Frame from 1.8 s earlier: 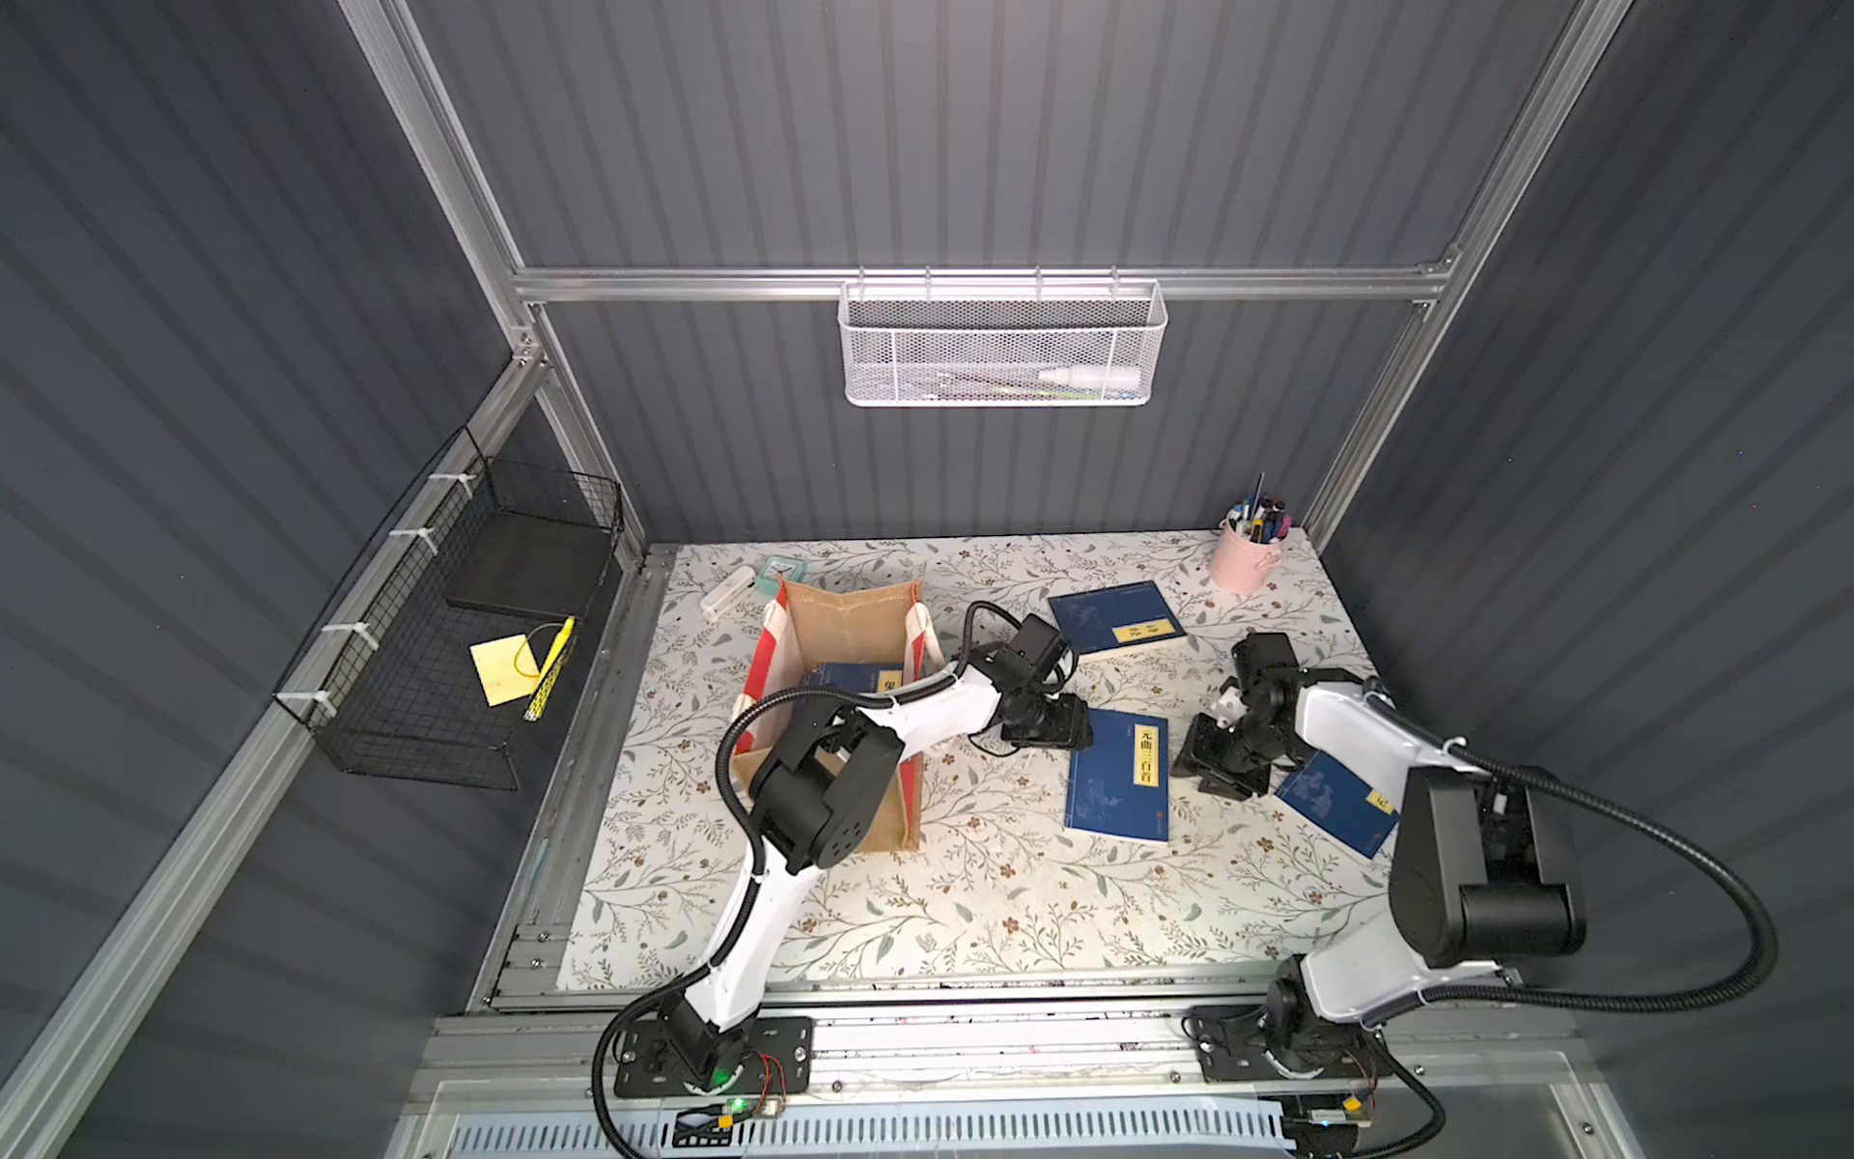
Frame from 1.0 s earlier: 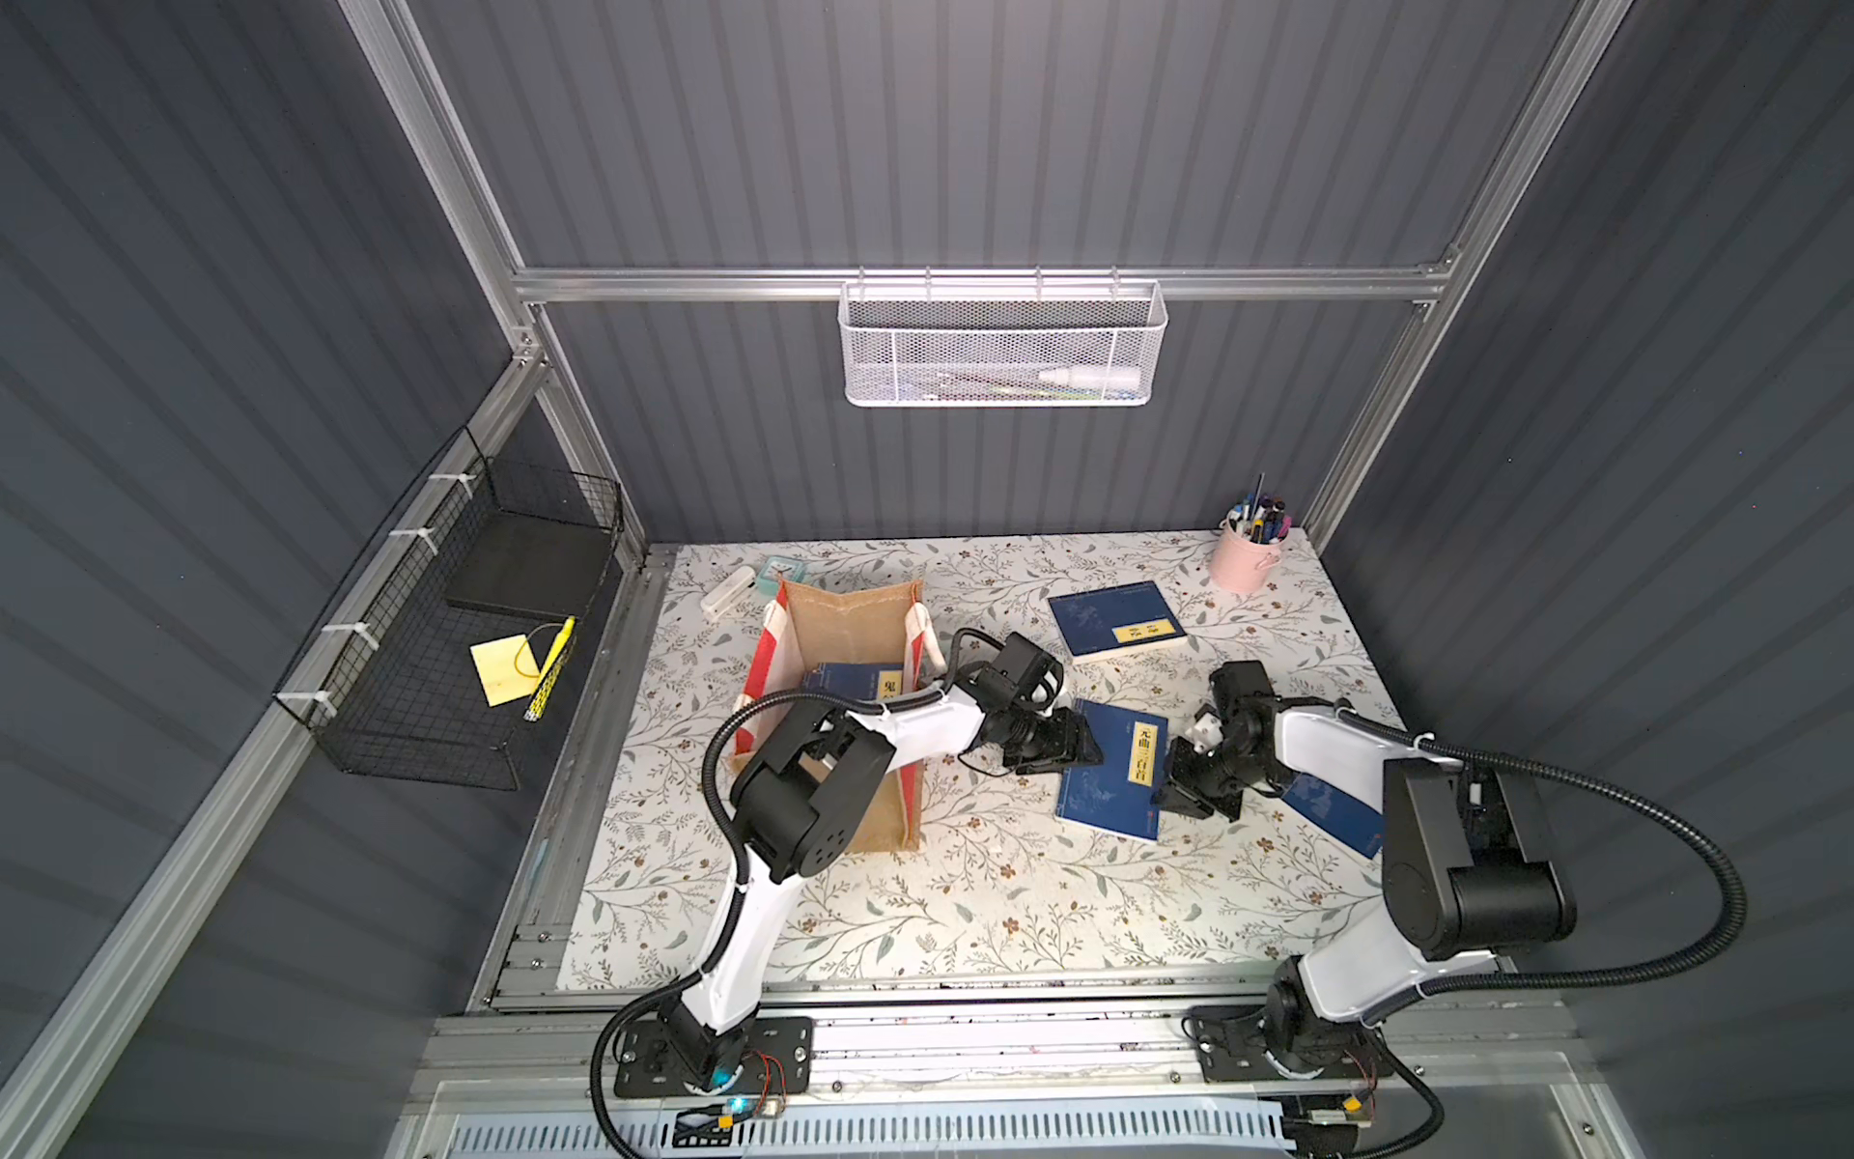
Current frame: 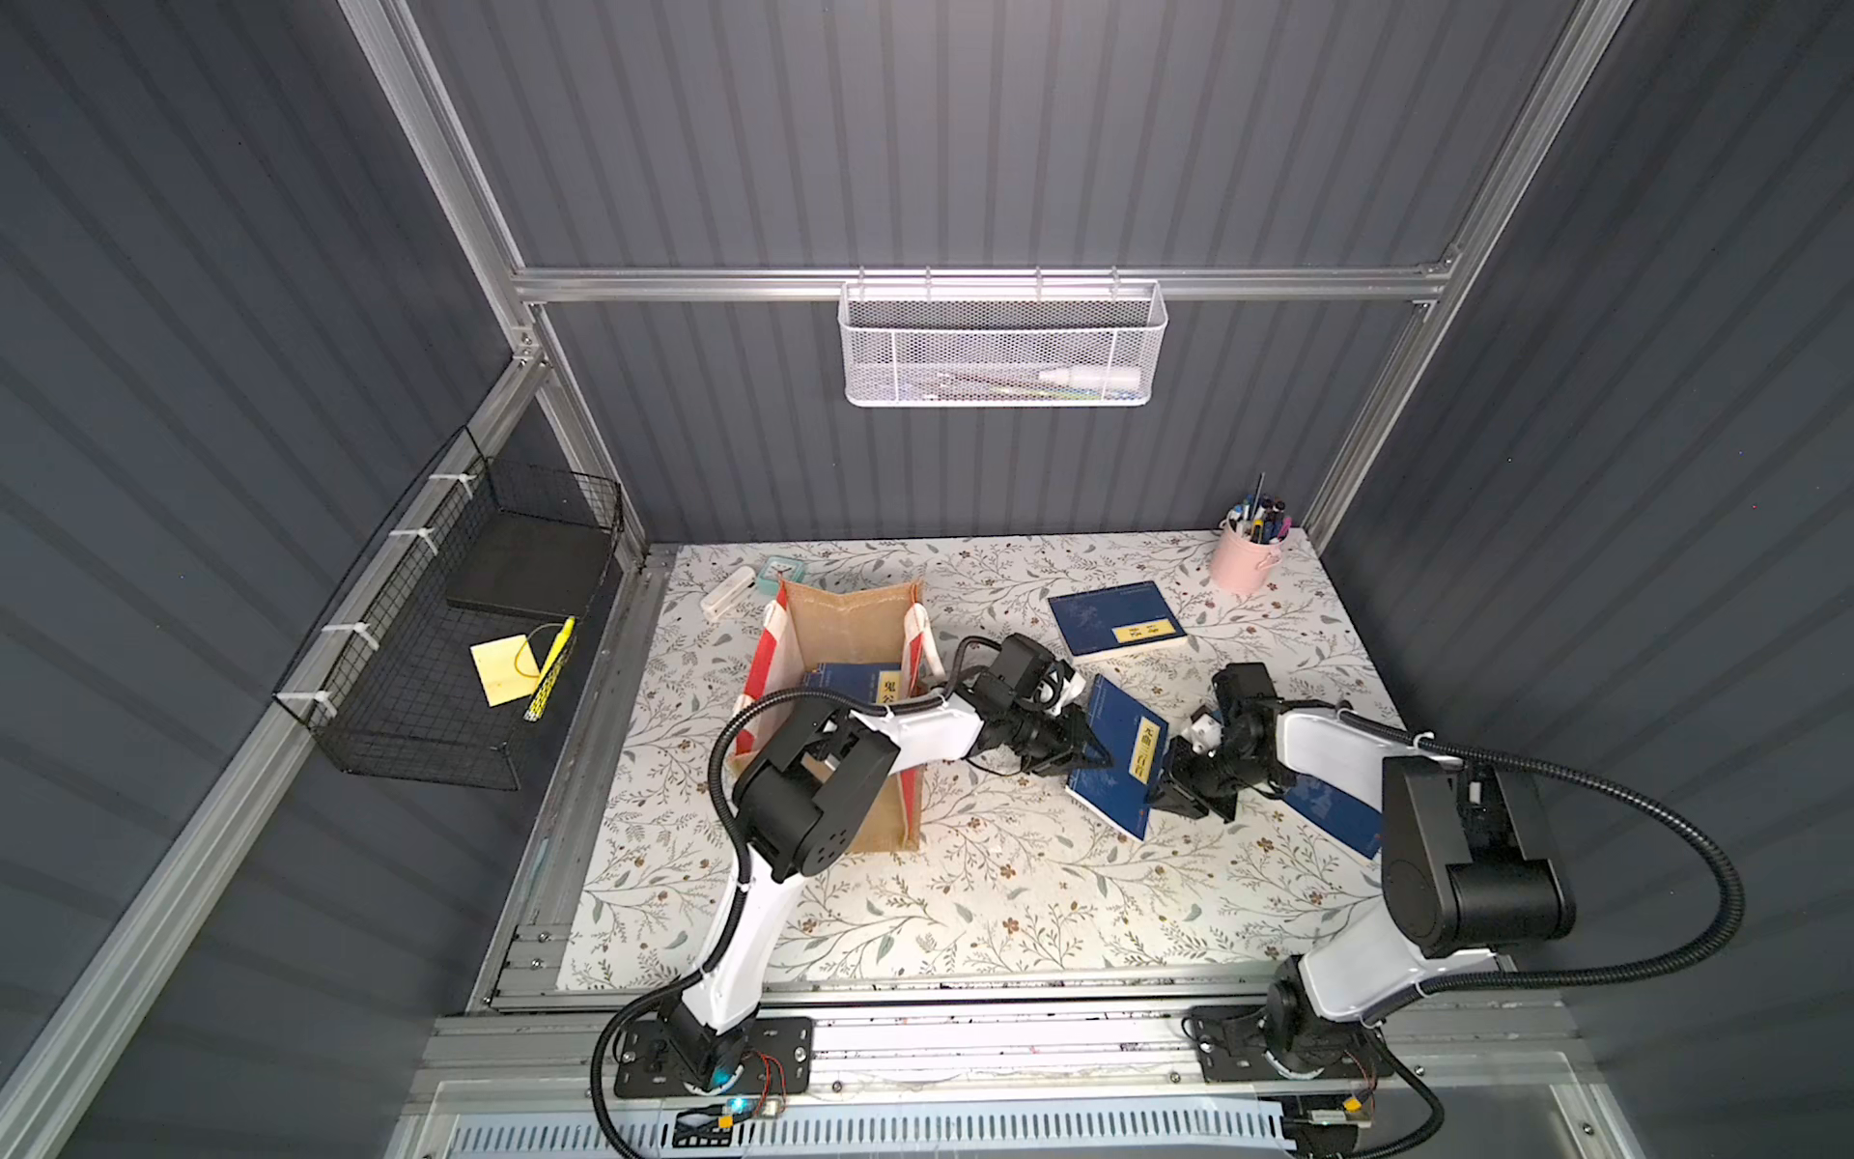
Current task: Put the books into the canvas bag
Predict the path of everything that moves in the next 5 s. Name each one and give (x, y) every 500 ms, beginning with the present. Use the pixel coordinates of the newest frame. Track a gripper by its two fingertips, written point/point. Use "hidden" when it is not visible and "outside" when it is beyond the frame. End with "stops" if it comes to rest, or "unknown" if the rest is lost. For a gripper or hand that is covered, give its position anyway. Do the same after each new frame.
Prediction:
blue book with yellow label: (1118, 756) (1105, 688) (963, 548) (829, 558) (882, 588) (871, 599) (858, 614) (860, 658) (854, 689) (846, 703) (846, 704)
robot's left gripper: (1106, 764)/(1113, 762) (1091, 706)/(1096, 707) (947, 581)/(953, 583) (801, 610)/(808, 612) (855, 620)/(861, 623) (812, 638)/(818, 640) (843, 657)/(849, 658) (836, 705)/(842, 705) (839, 726)/(845, 725) (779, 675)/(831, 673) (819, 623)/(859, 619)
robot's right gripper: (1147, 800)/(1153, 804) (1145, 755)/(1156, 764) (1067, 667)/(1097, 676) (876, 662)/(916, 660) (888, 681)/(922, 679) (905, 682)/(913, 682) (919, 665)/(924, 665) (918, 666)/(920, 666) (921, 667)/(923, 667) (921, 663)/(927, 663) (990, 612)/(1014, 616)

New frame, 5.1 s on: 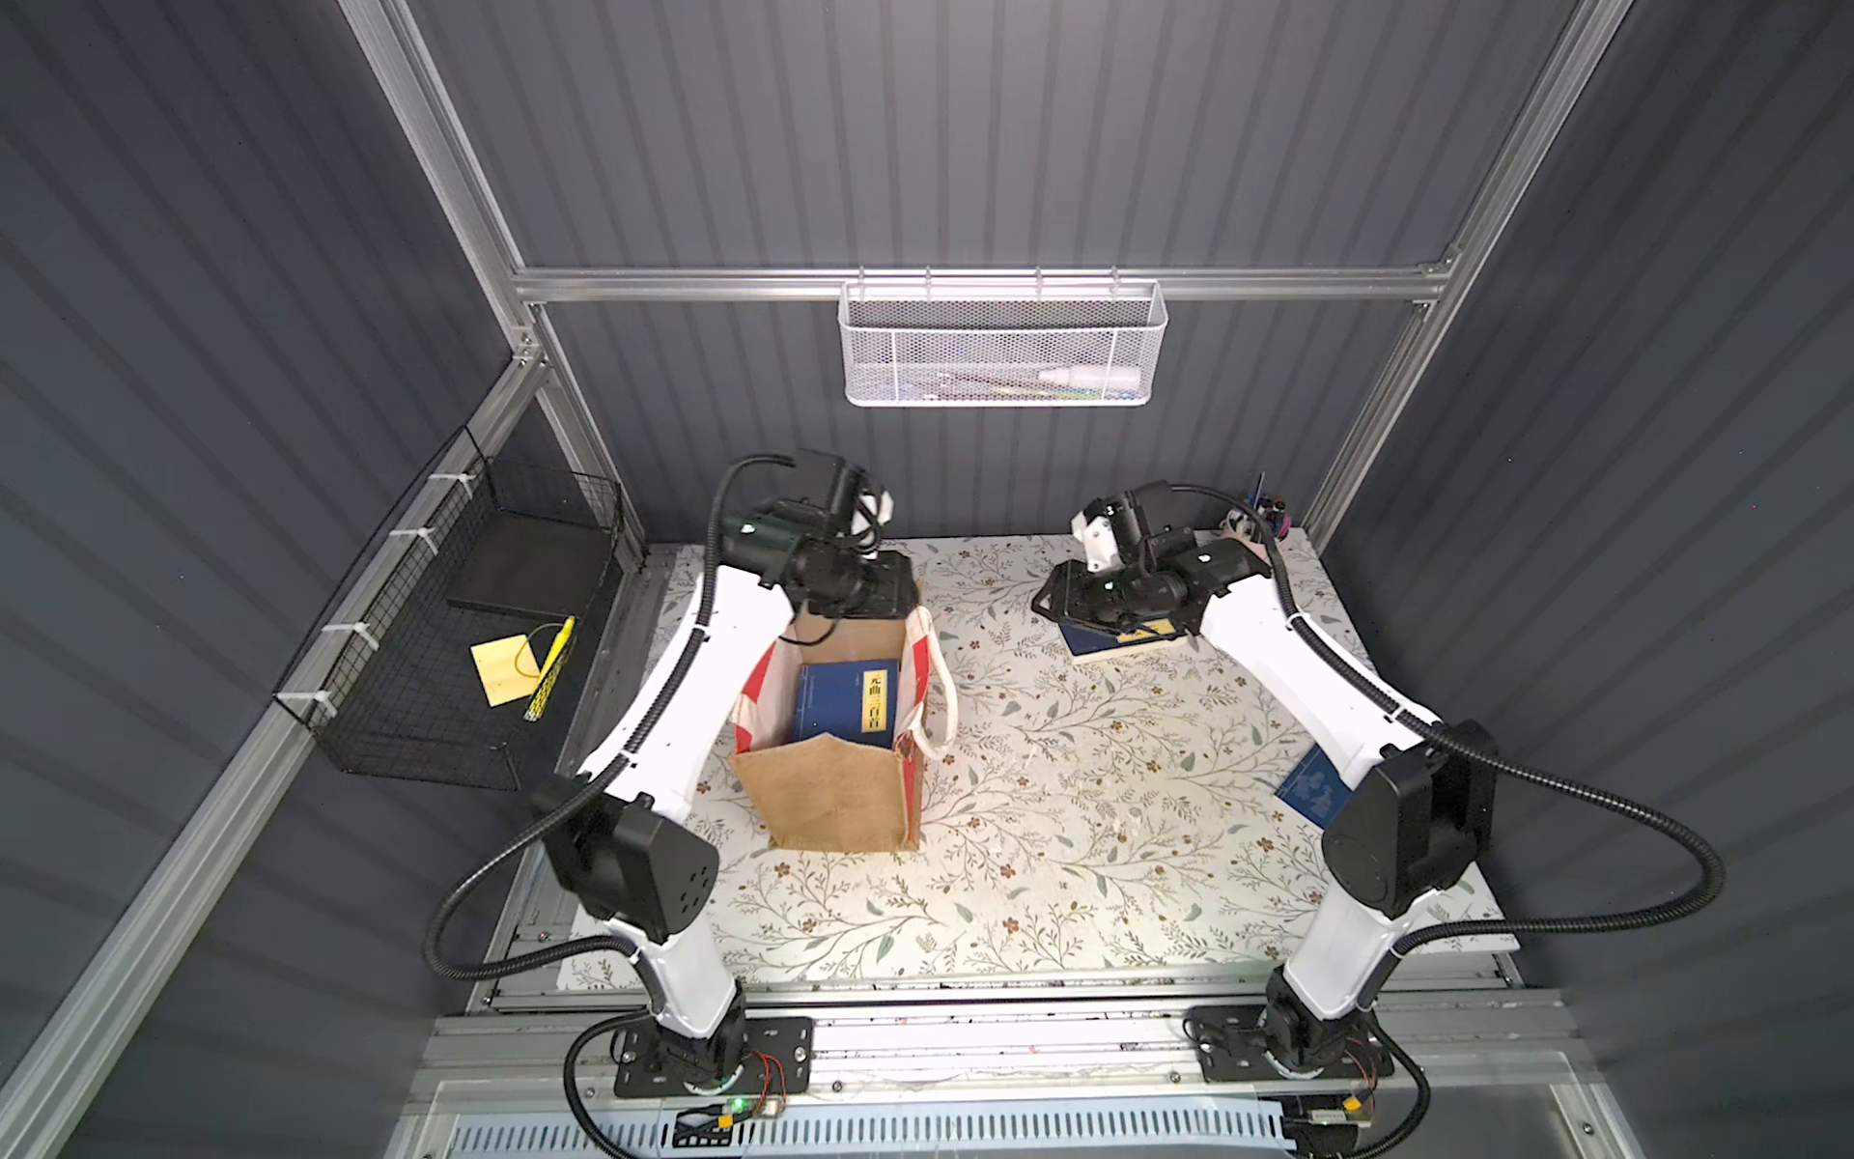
blue book with yellow label: (1115, 617) (1115, 617) (1115, 617) (1109, 622) (1074, 655) (1041, 724) (1061, 766) stops
robot's left gripper: (875, 598)/(914, 599) (1017, 601)/(1053, 609) (1022, 623)/(1057, 632) (1008, 623)/(1044, 630) (978, 639)/(1013, 641) (991, 699)/(1026, 699) (1016, 751)/(1051, 750) (1012, 746)/(1047, 743) (1010, 761)/(1045, 755) (1023, 763)/(1046, 756) (1048, 760)/(1054, 759)
robot's right gripper: (1031, 606)/(1060, 613) (1107, 591)/(1142, 602) (1137, 567)/(1174, 581) (1124, 572)/(1155, 588) (1059, 592)/(1085, 603) (1017, 661)/(1043, 669) (1056, 667)/(1090, 678) (1100, 782)/(1134, 799) (1097, 790)/(1114, 799) stops

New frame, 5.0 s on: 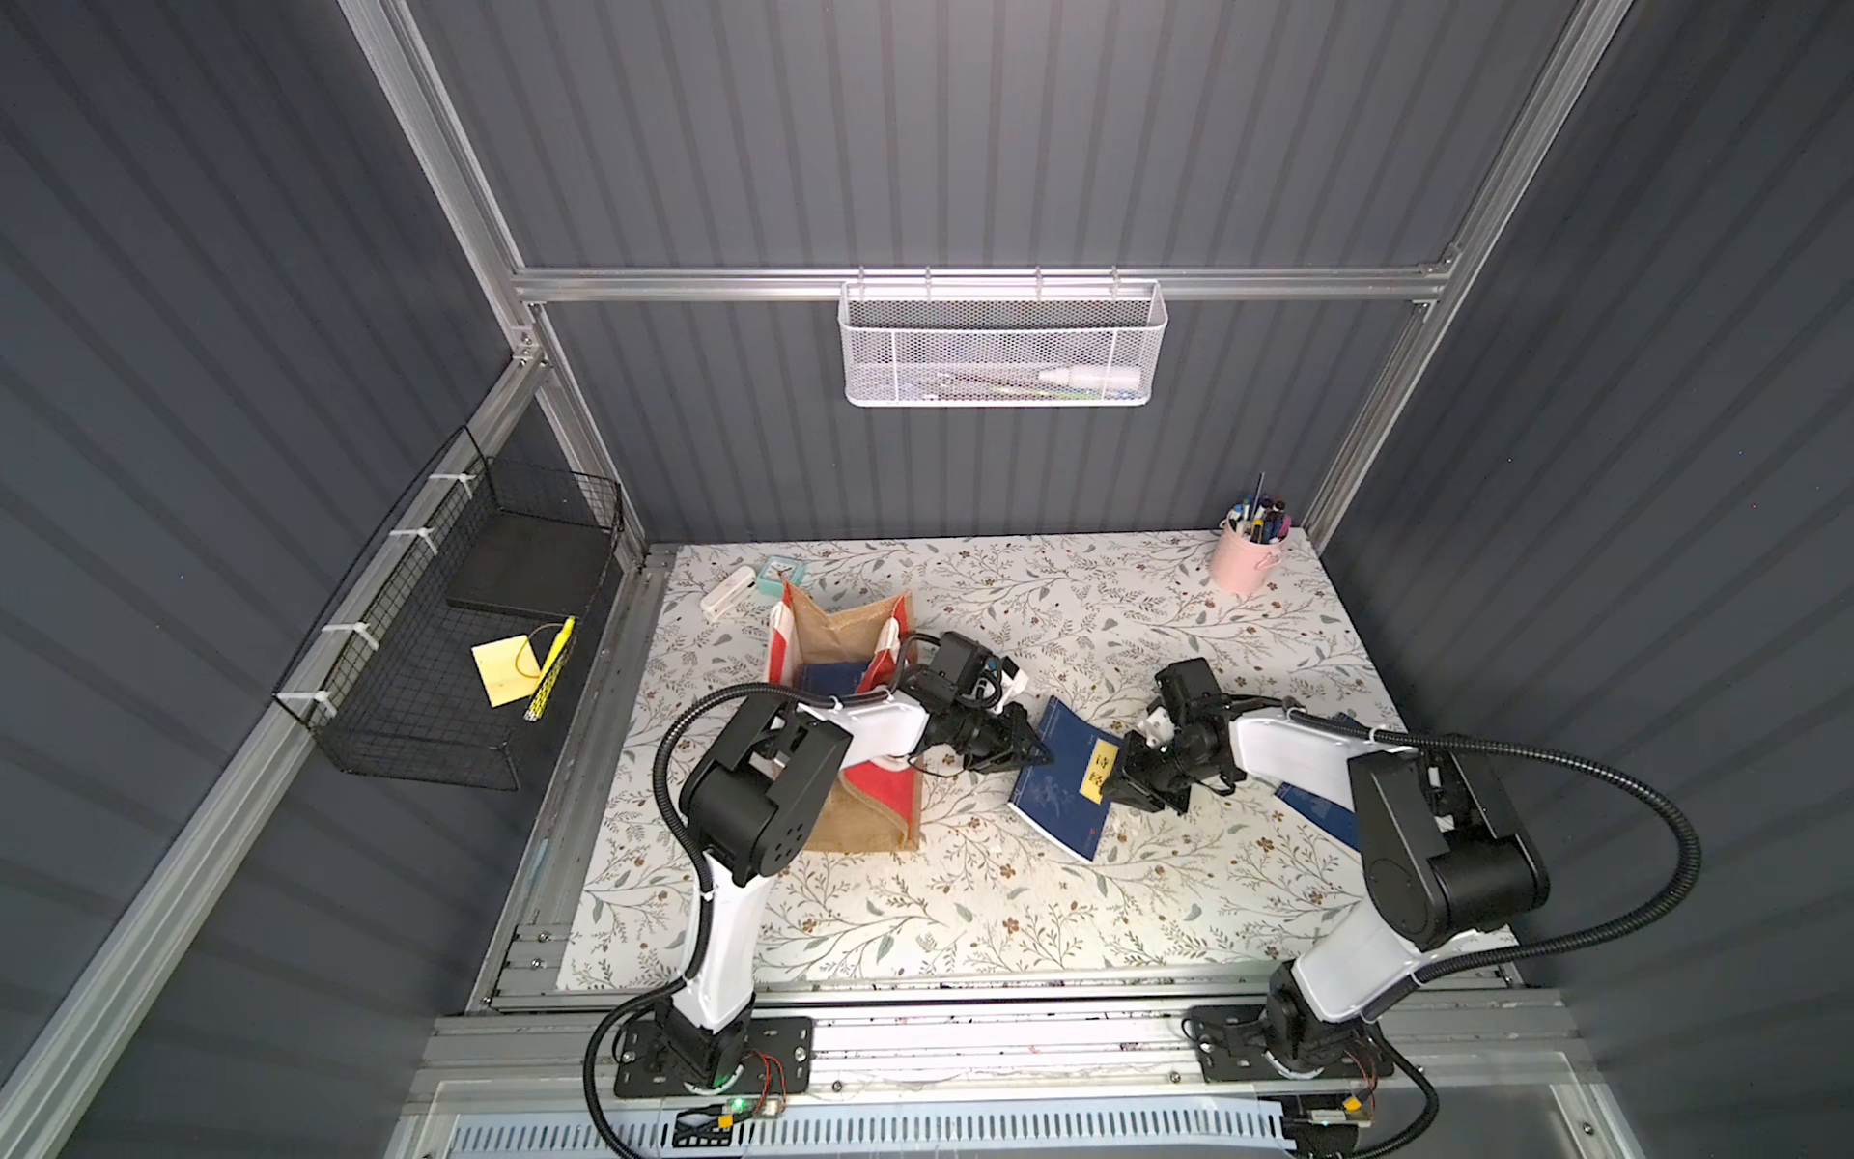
blue book with yellow label: (1066, 777) (1063, 710) (930, 577) (901, 607) (877, 636) (866, 660) (848, 683) (846, 694) stops
robot's left gripper: (1048, 760)/(1054, 759) (1046, 692)/(1049, 691) (906, 582)/(912, 583) (808, 622)/(814, 623) (869, 642)/(875, 643) (827, 661)/(832, 662) (834, 678)/(839, 678) (806, 706)/(822, 703) (768, 663)/(813, 659) (815, 607)/(853, 609) (1000, 645)/(1037, 660)
robot's right gripper: (1103, 791)/(1112, 797) (1101, 749)/(1119, 761) (1025, 680)/(1056, 689) (887, 675)/(921, 676) (911, 686)/(912, 686) (929, 686)/(930, 686) (930, 684)/(931, 684) (934, 683)/(935, 683) (934, 681)/(938, 682) (1006, 628)/(1049, 635) (1234, 707)/(1284, 740)

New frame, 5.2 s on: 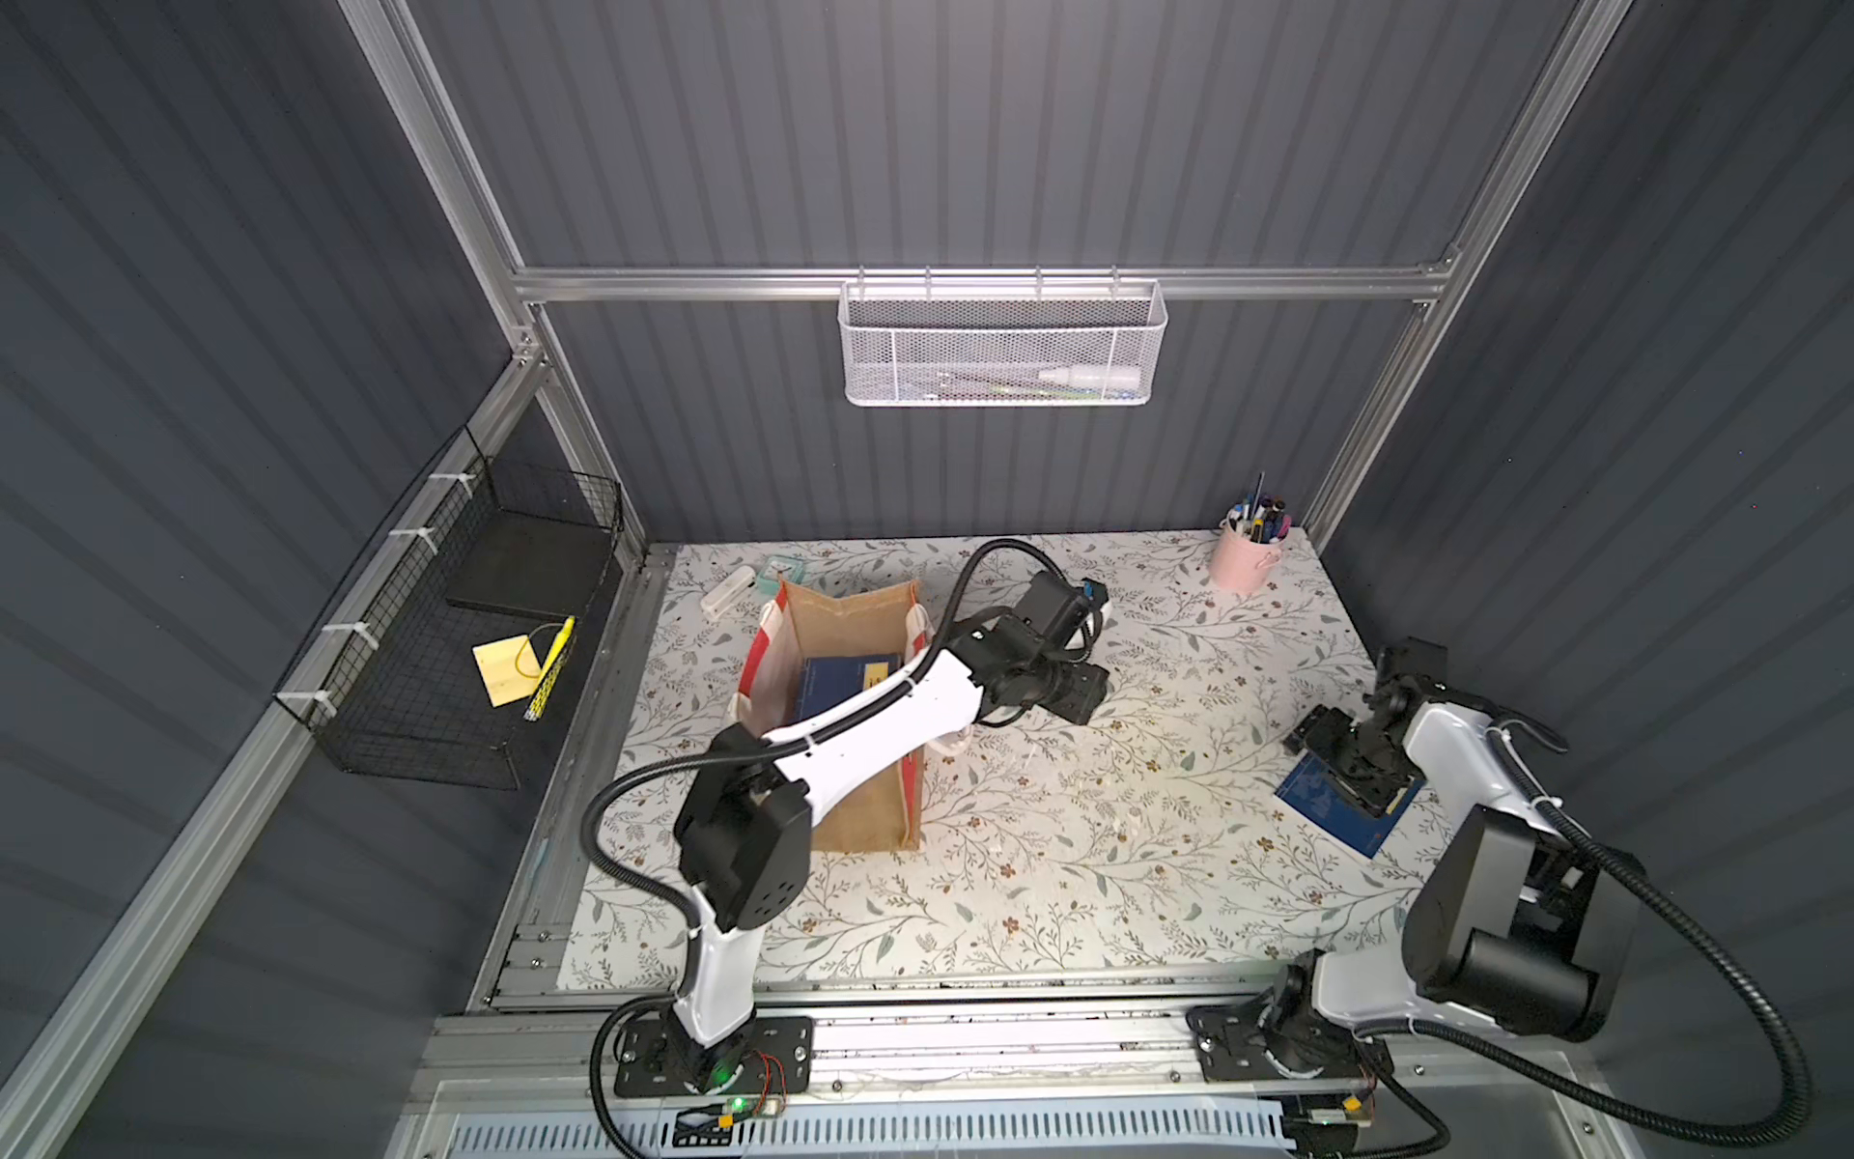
blue book with yellow label: (1353, 785) (1353, 785) (1351, 784) (1290, 751) (1170, 734) (1107, 734) stops
robot's left gripper: (1063, 673)/(1099, 691) (1103, 725)/(1137, 738) (1110, 722)/(1144, 735) (1085, 721)/(1118, 730) (1038, 702)/(1074, 703) (1047, 729)/(1081, 720) (1061, 738)/(1085, 725) (1061, 736)/(1081, 725) (1054, 739)/(1081, 733) (1054, 731)/(1083, 725) (1068, 731)/(1089, 723)
robot's right gripper: (1289, 752)/(1339, 795) (1333, 778)/(1385, 829) (1343, 795)/(1384, 841) (1306, 771)/(1336, 795) (1163, 756)/(1196, 766) (1124, 761)/(1149, 770) (1129, 765)/(1148, 773) (1129, 768)/(1147, 776) (1124, 759)/(1161, 776) (1140, 752)/(1157, 762) (1148, 753)/(1155, 757)

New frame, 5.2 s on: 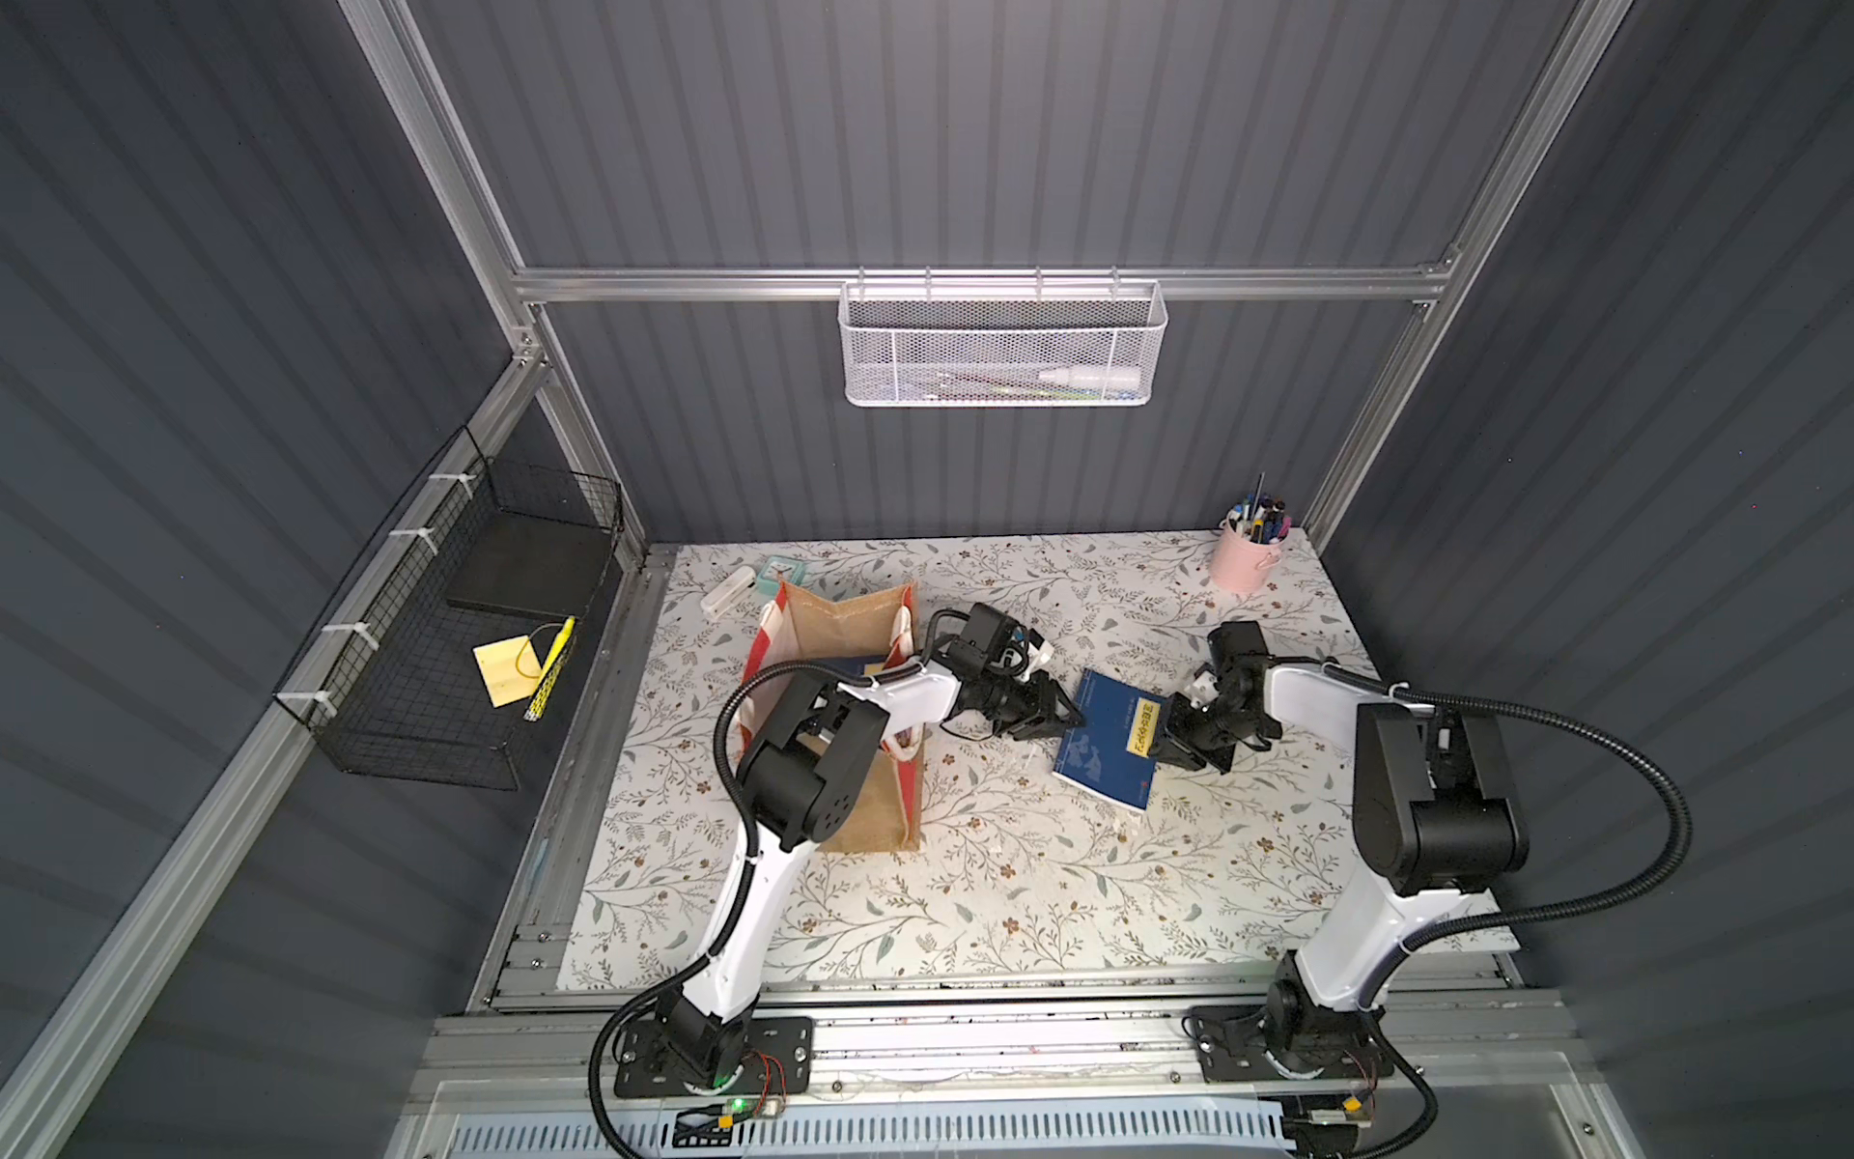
blue book with yellow label: (1109, 739) (1107, 745) (1107, 745) (1095, 736) (1015, 626) (875, 560) (858, 613) (855, 657) (842, 675) (840, 690) (843, 698)
robot's left gripper: (1070, 730)/(1086, 722) (1063, 736)/(1083, 728) (1081, 743)/(1091, 738) (1076, 735)/(1080, 734) (1011, 622)/(1017, 623) (825, 584)/(833, 585) (838, 654)/(844, 657) (833, 690)/(839, 691) (838, 695)/(843, 694) (791, 688)/(835, 683) (720, 643)/(794, 640)
robot's right gripper: (1149, 753)/(1156, 757) (1145, 762)/(1152, 767) (1140, 763)/(1148, 769) (1136, 756)/(1151, 768) (1103, 697)/(1132, 711) (935, 650)/(978, 648) (902, 685)/(929, 681) (911, 684)/(922, 683) stops

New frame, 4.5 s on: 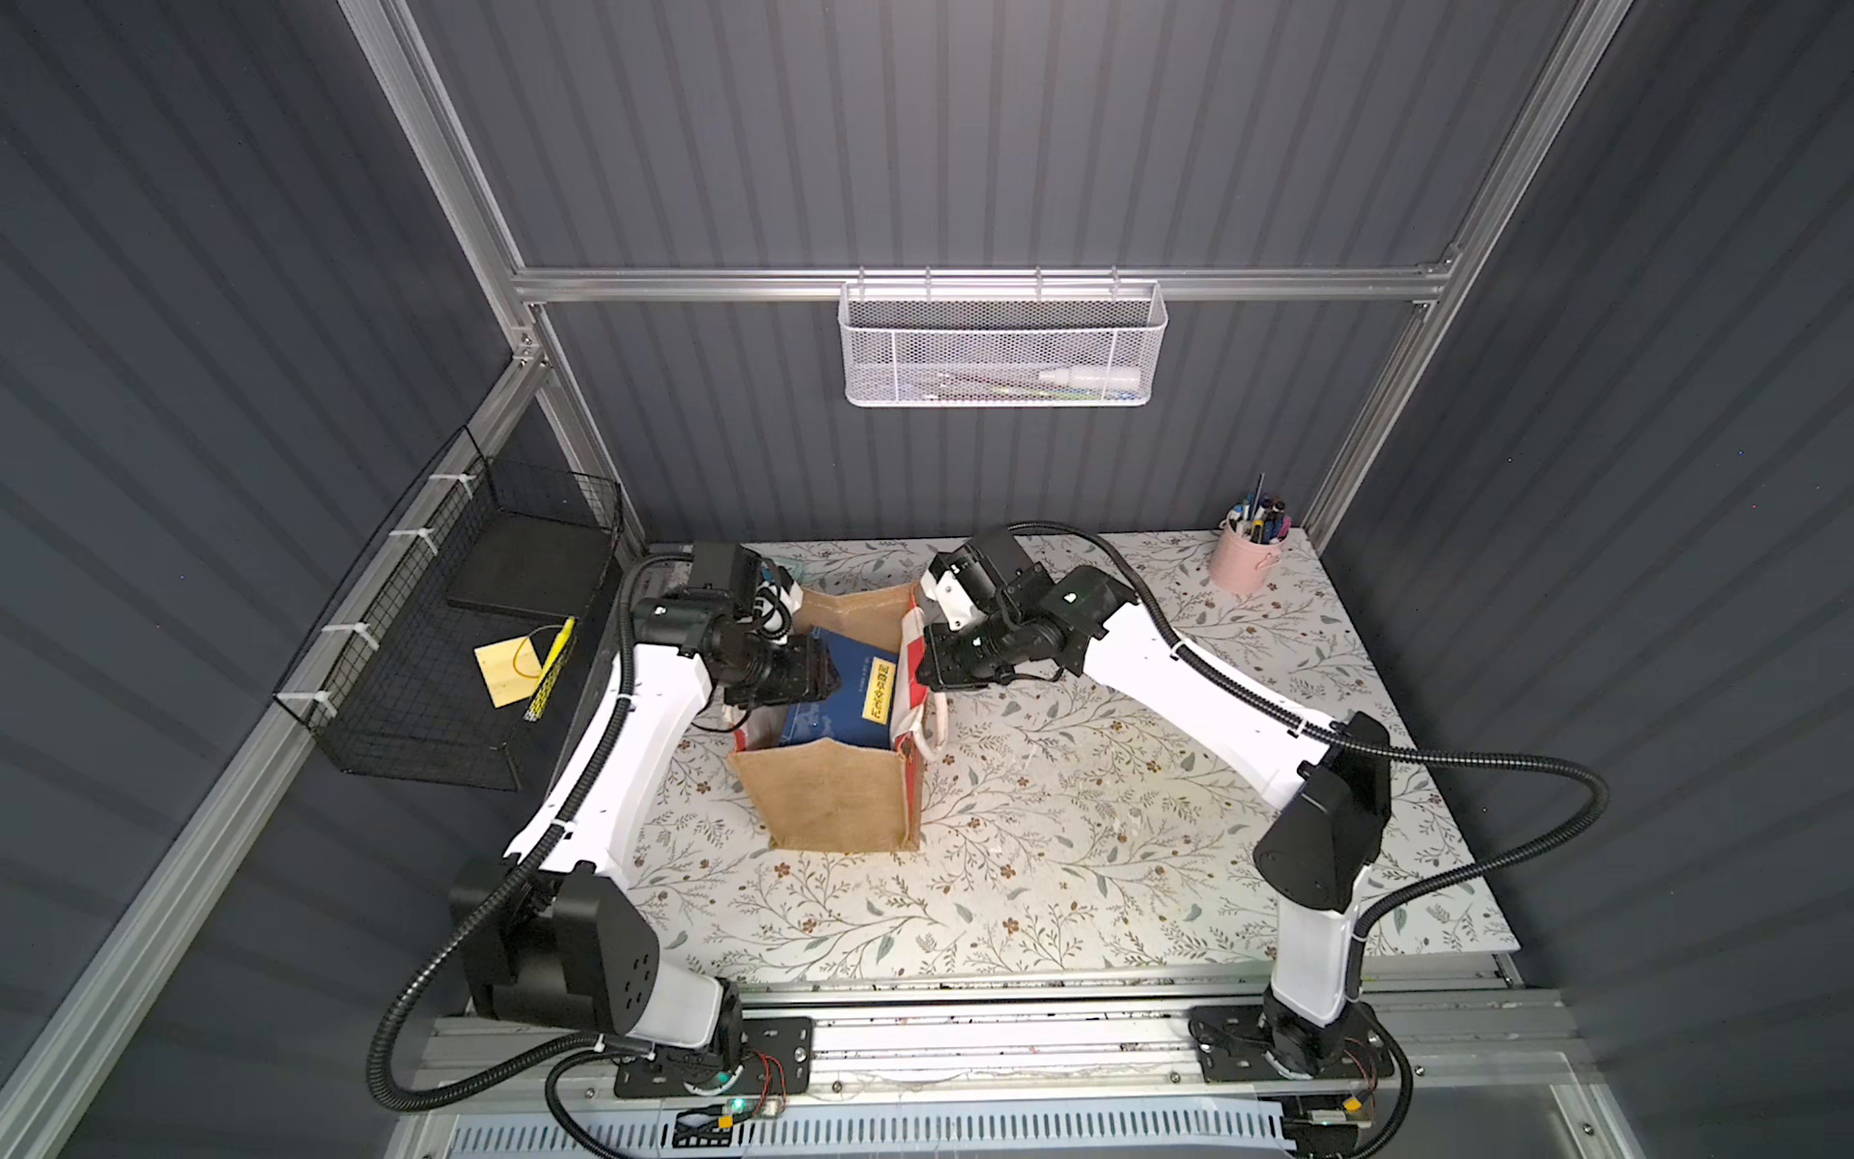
blue book with yellow label: (840, 690) (843, 698) (843, 698) (907, 683) (971, 667) (997, 661) stops
tan canvas bag with red sides: (837, 719) (837, 719) (837, 719) (907, 703) (977, 687) (1005, 681) stops
robot's left gripper: (791, 688)/(835, 683) (720, 643)/(794, 640) (786, 683)/(786, 683) (875, 670)/(875, 670) (941, 634)/(952, 632) (823, 585)/(882, 579) (742, 684)/(811, 677) (732, 716)/(799, 707) (701, 720)/(770, 708) stops
robot's right gripper: (918, 677)/(923, 676) (919, 676)/(922, 675) (931, 676)/(932, 676) (1011, 637)/(1011, 637) (1091, 614)/(1101, 616) (1150, 617)/(1193, 627) (1195, 690)/(1262, 706) (1196, 720)/(1265, 725) (1192, 698)/(1258, 701) stops

